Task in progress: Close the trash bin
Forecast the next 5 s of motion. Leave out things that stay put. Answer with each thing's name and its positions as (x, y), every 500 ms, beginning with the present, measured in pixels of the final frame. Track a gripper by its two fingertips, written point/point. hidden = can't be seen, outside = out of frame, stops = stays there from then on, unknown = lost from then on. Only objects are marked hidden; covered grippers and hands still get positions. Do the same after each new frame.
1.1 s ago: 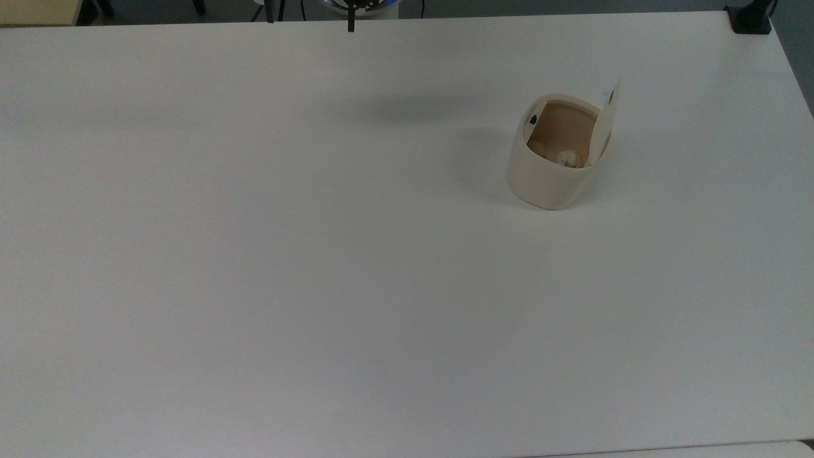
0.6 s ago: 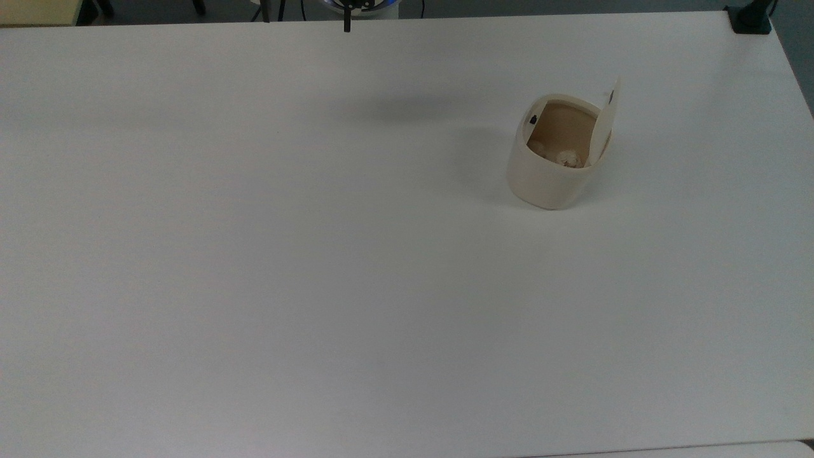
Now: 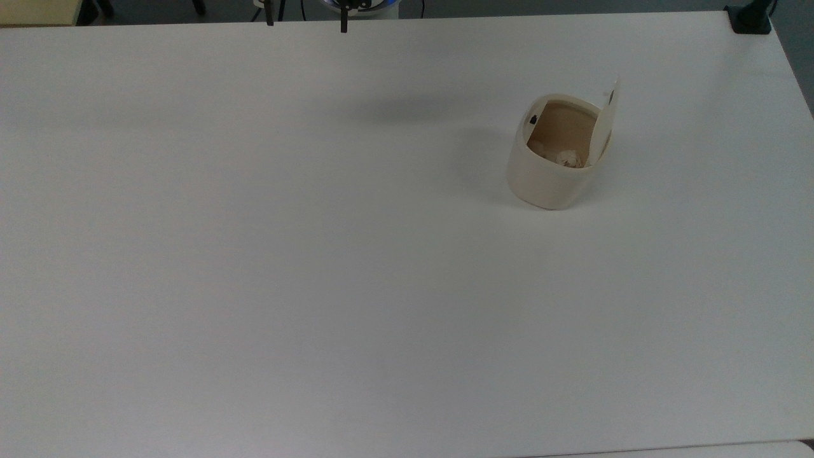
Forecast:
beige trash bin lid: (604, 123) (604, 123) (604, 123) (604, 123) (604, 123) (604, 123) (602, 123) (589, 124) (570, 127) stops
gripper: (274, 20)/(342, 26) (300, 30)/(318, 31) (320, 32)/(320, 32) (456, 44)/(456, 44) (586, 76)/(587, 76) (662, 83)/(663, 83) (642, 113)/(642, 113) (594, 114)/(594, 114) (570, 132)/(570, 132) (560, 130)/(560, 130) (559, 132)/(559, 131)

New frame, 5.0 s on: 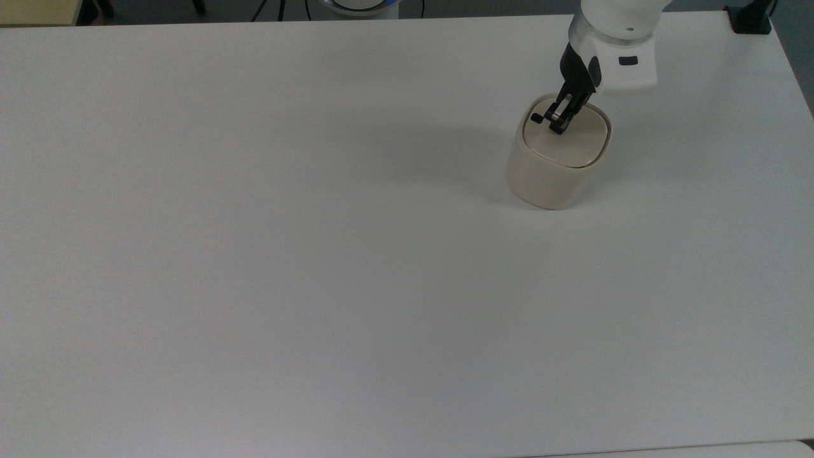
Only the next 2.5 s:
gripper: (559, 132)/(560, 131) (543, 123)/(544, 122) (461, 85)/(462, 85) (352, 31)/(360, 31) (305, 19)/(367, 21) (295, 14)/(367, 17)

